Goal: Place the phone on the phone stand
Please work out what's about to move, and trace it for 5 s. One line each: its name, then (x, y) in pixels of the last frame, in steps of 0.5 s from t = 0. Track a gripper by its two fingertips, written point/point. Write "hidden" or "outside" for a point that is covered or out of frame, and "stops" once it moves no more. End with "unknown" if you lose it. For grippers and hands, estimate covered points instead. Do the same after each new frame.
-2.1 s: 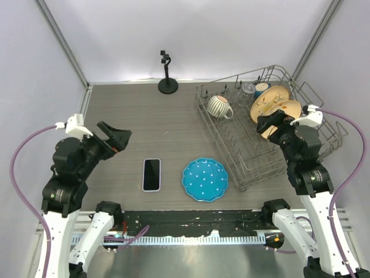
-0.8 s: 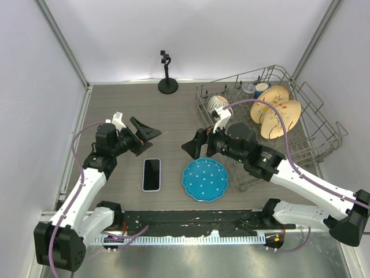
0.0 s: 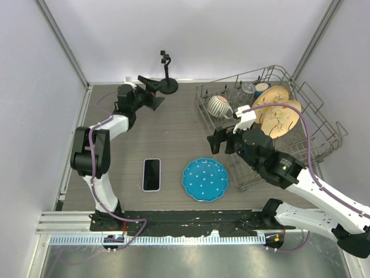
black phone stand: (168, 75) (168, 75) (168, 75) (168, 75) (168, 75) (168, 75) (168, 75) (168, 75) (171, 92) (177, 122) (169, 137)
robot's left gripper: (164, 97)/(166, 83) (159, 72)/(160, 59) (160, 74)/(160, 62) (161, 74)/(160, 63) (159, 69)/(157, 55) (165, 64)/(164, 51) (166, 65)/(166, 56) (165, 61)/(166, 57) (161, 73)/(161, 70) (176, 108)/(177, 104) (169, 128)/(174, 117)
robot's right gripper: (209, 136)/(231, 130) (228, 128)/(252, 125) (230, 128)/(254, 125) (230, 128)/(254, 125) (230, 128)/(254, 125) (231, 127)/(255, 125) (231, 127)/(255, 125) (231, 127)/(255, 124) (228, 128)/(252, 125) (215, 132)/(236, 129) (202, 141)/(222, 136)

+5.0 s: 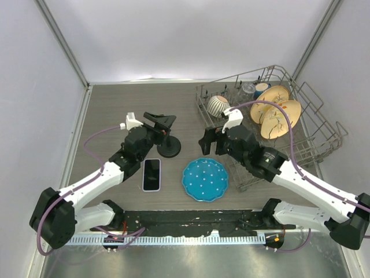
robot's left gripper: (169, 129)/(174, 116) (153, 136)/(161, 127) (121, 137)/(136, 130) (112, 129)/(133, 125) (106, 125)/(130, 123) (120, 125)/(142, 125) (131, 127)/(152, 128) (134, 141)/(156, 141) (136, 172)/(156, 170) (141, 174)/(161, 173) (142, 173)/(162, 173)
robot's right gripper: (201, 141)/(221, 136) (184, 130)/(205, 126) (166, 128)/(185, 126) (159, 128)/(174, 124) (166, 127)/(170, 125) (177, 124)/(180, 121) (174, 128)/(176, 124) (184, 128)/(197, 114) (202, 129)/(218, 115) (202, 131)/(219, 118) (201, 132)/(217, 119)

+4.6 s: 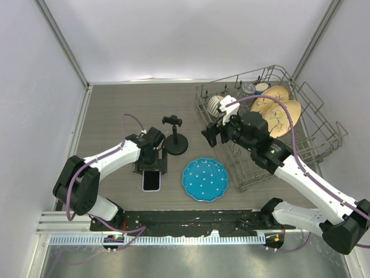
phone in lavender case: (151, 175) (151, 175) (152, 175) (156, 175) (156, 163) (146, 138) (144, 128) (152, 129) (164, 131) (179, 132) (189, 135)
robot's left gripper: (143, 173)/(163, 173) (142, 174)/(162, 174) (145, 175)/(161, 175) (148, 175)/(163, 176) (154, 164)/(169, 164) (136, 137)/(152, 138) (137, 129)/(152, 126) (148, 132)/(162, 127) (157, 133)/(171, 129) (164, 128)/(178, 128) (176, 126)/(183, 133)
robot's right gripper: (203, 131)/(219, 118) (201, 132)/(217, 119) (202, 132)/(218, 120) (202, 132)/(218, 120) (200, 131)/(216, 120) (183, 142)/(197, 127) (160, 147)/(173, 136) (158, 145)/(167, 138) (166, 141)/(168, 140) (183, 141)/(185, 139) (200, 145)/(200, 143)

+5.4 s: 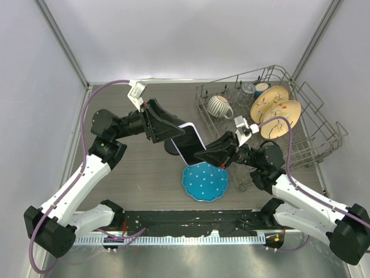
black phone stand: (175, 137) (175, 137) (175, 137) (175, 137) (175, 137) (175, 137) (175, 137) (175, 137) (175, 137) (173, 139) (167, 145)
phone in lavender case: (188, 144) (189, 141) (188, 139) (186, 139) (185, 139) (184, 139) (167, 135) (138, 131) (149, 141) (148, 142) (152, 144)
robot's left gripper: (186, 124)/(184, 130) (188, 129)/(188, 136) (188, 129)/(189, 133) (188, 127)/(188, 129) (186, 126)/(187, 128) (187, 126)/(187, 127) (164, 118)/(166, 118) (133, 117)/(135, 117) (147, 129)/(149, 129) (143, 128)/(145, 128) (153, 132)/(156, 133)
robot's right gripper: (195, 152)/(195, 149) (192, 148)/(192, 146) (192, 147)/(192, 144) (191, 147)/(191, 145) (191, 147)/(191, 145) (190, 147)/(190, 145) (188, 139)/(195, 131) (181, 129)/(195, 125) (175, 122)/(184, 119) (177, 124)/(182, 122) (175, 127)/(176, 127)

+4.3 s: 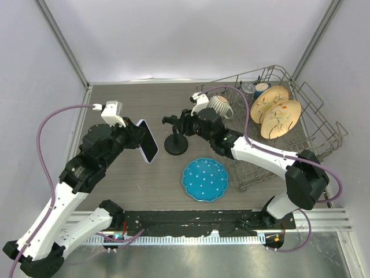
black phone stand: (175, 137) (169, 143) (164, 149) (164, 151) (163, 152) stops
phone in lavender case: (147, 141) (151, 143) (155, 145) (154, 138) (152, 131) (151, 129) (148, 131) (148, 131) (149, 131) (151, 134) (164, 138)
robot's left gripper: (142, 128)/(145, 128) (151, 131)/(153, 131) (154, 131)/(156, 132) (154, 123)/(156, 123) (146, 115)/(149, 116) (149, 116)/(151, 116) (145, 118)/(148, 119) (146, 119)/(149, 119) (147, 119)/(149, 120) (150, 122)/(152, 123) (163, 126)/(165, 127)
robot's right gripper: (175, 123)/(183, 121) (178, 125)/(178, 124) (174, 129)/(175, 128) (167, 134)/(169, 131) (167, 136)/(173, 129) (168, 134)/(172, 128) (164, 136)/(168, 132) (164, 135)/(166, 131) (164, 134)/(165, 131) stops

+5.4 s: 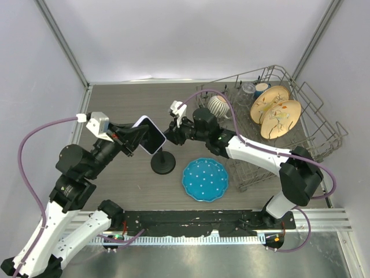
phone in lavender case: (149, 135) (150, 136) (150, 136) (151, 137) (155, 138) (167, 144) (177, 146) (182, 146) (180, 147) (178, 147) (177, 144)
robot's left gripper: (146, 123)/(149, 124) (148, 123)/(150, 125) (148, 124)/(150, 125) (149, 125)/(151, 126) (148, 124)/(150, 126) (167, 131)/(168, 132) (187, 139)/(187, 141) (186, 137)/(186, 140) (184, 138)/(184, 141) (182, 137)/(182, 139) (181, 134)/(181, 136)

